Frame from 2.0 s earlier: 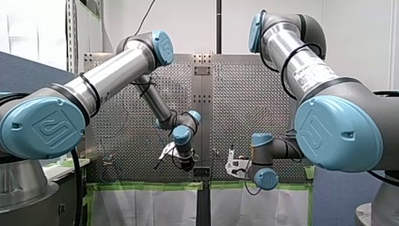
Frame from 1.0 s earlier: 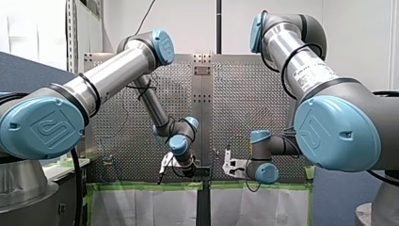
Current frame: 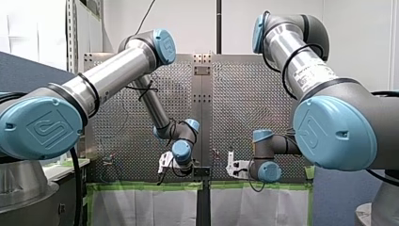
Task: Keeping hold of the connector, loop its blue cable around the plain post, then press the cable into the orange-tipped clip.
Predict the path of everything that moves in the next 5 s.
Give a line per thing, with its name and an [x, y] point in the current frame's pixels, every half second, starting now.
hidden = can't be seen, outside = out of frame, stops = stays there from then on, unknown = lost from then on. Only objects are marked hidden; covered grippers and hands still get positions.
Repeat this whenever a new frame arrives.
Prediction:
blue cable with connector: [221, 167] [222, 166] [225, 161] [229, 156] [232, 156] stops
robot's left gripper: [189, 170] [189, 171] [191, 158] [195, 157] [201, 155] [204, 159] [206, 165] [206, 161] [204, 158] [204, 162] [203, 158]
robot's right gripper: [241, 168] [244, 168] [249, 166] [253, 163] [257, 159] [259, 157] [260, 161] [260, 158] [262, 156] stops

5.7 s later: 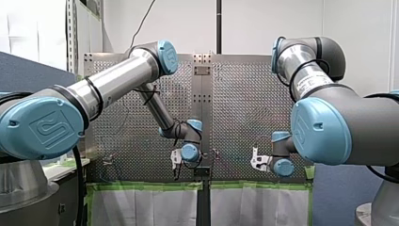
robot's left gripper: [199, 157] [198, 157] [195, 155] [195, 152] [194, 154] [201, 159] [204, 153] [210, 159] [212, 155] stops
robot's right gripper: [267, 161] [267, 161] [270, 156] [271, 153] [271, 154] [270, 155] stops

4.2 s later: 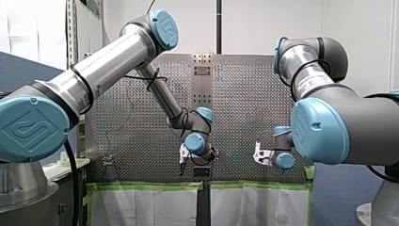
blue cable with connector: [234, 155] [234, 155] [234, 155] [231, 154] [225, 154] [221, 154] [215, 154] [210, 154] [206, 153] stops
robot's left gripper: [212, 155] [211, 156] [211, 157] [205, 148] [199, 135] [194, 130] [186, 125] [178, 119] [168, 116] stops
robot's right gripper: [269, 156] [268, 156] [268, 156] [268, 156] [267, 156] [267, 156] [266, 157] [267, 154] [265, 139] [264, 130] [264, 130]

